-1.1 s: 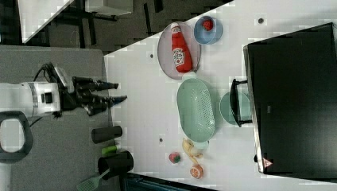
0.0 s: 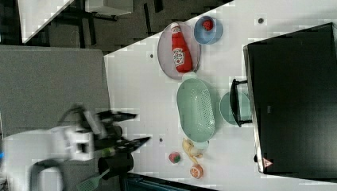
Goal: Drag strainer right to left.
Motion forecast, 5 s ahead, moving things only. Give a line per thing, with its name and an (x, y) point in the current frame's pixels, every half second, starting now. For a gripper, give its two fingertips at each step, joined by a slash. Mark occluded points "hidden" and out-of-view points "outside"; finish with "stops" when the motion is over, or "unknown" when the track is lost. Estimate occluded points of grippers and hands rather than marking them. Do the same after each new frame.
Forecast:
green oval strainer: (196, 110) (196, 110) (196, 110) (196, 110) (193, 111) (185, 113) (175, 114) (163, 114) (155, 114) (149, 115) (143, 117)
black robot gripper: (137, 115)/(151, 138) (177, 114)/(185, 136) (185, 111)/(191, 132) (193, 107)/(198, 128) (193, 106)/(197, 126) (185, 107)/(187, 126) (175, 108)/(177, 126) (164, 109)/(166, 127) (155, 108)/(157, 126) (149, 110)/(151, 127) (144, 112)/(146, 128)

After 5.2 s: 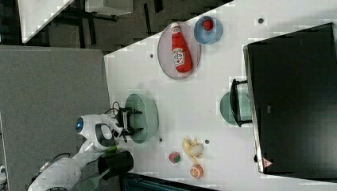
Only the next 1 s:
black robot gripper: (142, 112)/(144, 129) (125, 104)/(130, 121) (107, 95)/(116, 114)

